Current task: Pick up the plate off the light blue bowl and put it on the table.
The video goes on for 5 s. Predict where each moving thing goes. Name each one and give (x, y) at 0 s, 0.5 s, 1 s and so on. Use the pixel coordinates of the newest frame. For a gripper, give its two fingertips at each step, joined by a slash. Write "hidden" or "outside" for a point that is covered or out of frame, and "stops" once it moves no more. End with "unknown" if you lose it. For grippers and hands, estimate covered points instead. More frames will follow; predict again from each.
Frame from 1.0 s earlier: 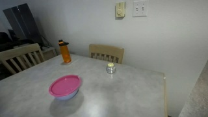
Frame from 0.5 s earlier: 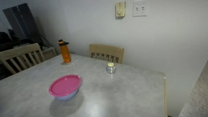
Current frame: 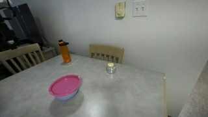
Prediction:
pink plastic plate: (65, 85) (65, 85) (65, 85) (65, 85) (65, 85) (65, 85) (65, 85) (66, 84) (67, 84) (63, 83) (57, 75)
light blue bowl: (65, 89) (65, 89) (65, 89) (65, 89) (65, 89) (65, 89) (65, 89) (65, 89) (65, 89) (62, 92) (60, 94)
gripper: (14, 47)/(6, 48) (29, 62)/(23, 59) (39, 66)/(33, 61) (43, 70)/(43, 63) (57, 75)/(61, 68) (66, 75)/(70, 69) (68, 79)/(72, 72) (70, 80)/(73, 76) (72, 79)/(72, 78) (70, 78)/(70, 77) (62, 69)/(63, 68)

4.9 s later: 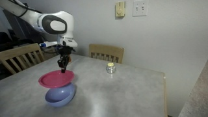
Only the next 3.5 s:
pink plastic plate: (57, 79) (58, 65) (64, 64) (69, 67) (73, 71) (74, 71) (74, 73) (75, 74)
gripper: (64, 73)/(64, 72) (62, 59)/(62, 59) (63, 56)/(63, 55) (66, 64)/(65, 64) (69, 67)/(68, 66) (69, 66)/(68, 66) (70, 67)/(66, 66) (65, 60)/(59, 58)

